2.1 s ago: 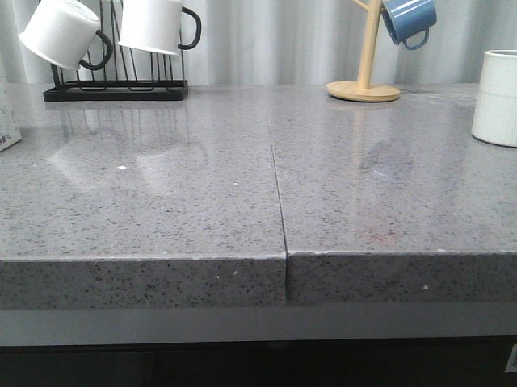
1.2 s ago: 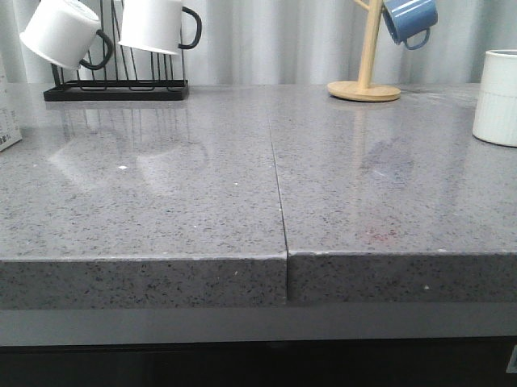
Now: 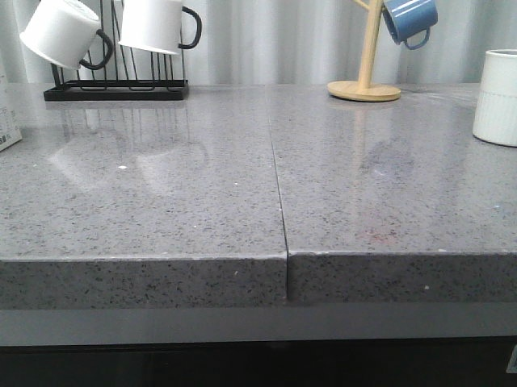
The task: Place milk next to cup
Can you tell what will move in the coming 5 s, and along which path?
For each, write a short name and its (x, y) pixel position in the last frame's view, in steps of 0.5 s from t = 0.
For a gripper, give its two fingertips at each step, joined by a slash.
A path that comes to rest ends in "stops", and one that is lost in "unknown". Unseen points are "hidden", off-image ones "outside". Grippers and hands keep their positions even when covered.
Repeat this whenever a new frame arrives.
white HOME mug: (507, 98) (507, 98) (507, 98) (507, 98) (507, 98) (507, 97) (504, 88) (454, 75) (336, 73) (308, 90) (302, 92)
robot's right gripper: outside outside outside outside outside outside outside (501, 32)/(503, 32) (372, 59)/(374, 59) (342, 82)/(344, 82) (343, 80)/(345, 80)

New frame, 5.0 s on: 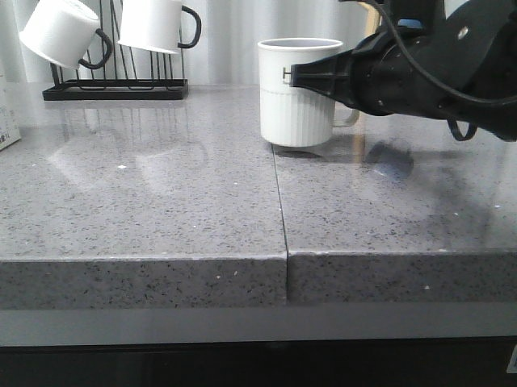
white HOME mug: (302, 92) (299, 102) (301, 103) stops
robot's right gripper: (343, 81)/(345, 81) (331, 94)/(346, 94) (342, 106)/(370, 106) (382, 63)/(414, 66) outside outside stops

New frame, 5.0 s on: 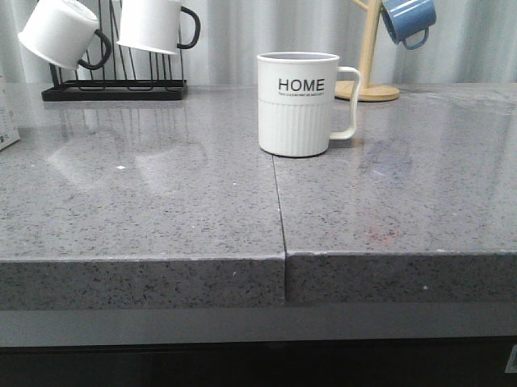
blue and white milk carton: (4, 105) (4, 105) (4, 105) (4, 105) (4, 105) (4, 105) (4, 104) (5, 103) hidden (22, 45) (107, 36)

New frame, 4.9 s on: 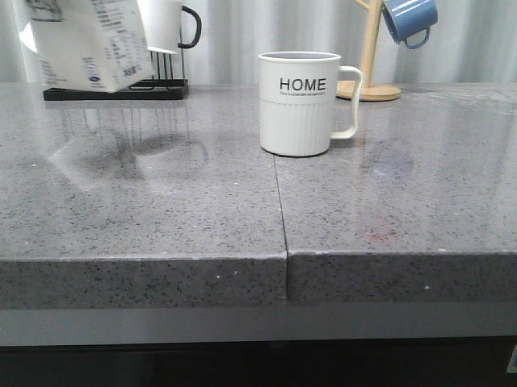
blue and white milk carton: (89, 32) (183, 54) (180, 58) (194, 61) (198, 70) (201, 75) stops
robot's left gripper: outside outside (175, 6)/outside (195, 22)/(225, 12) (196, 25)/(232, 14) (174, 2)/outside outside outside outside stops

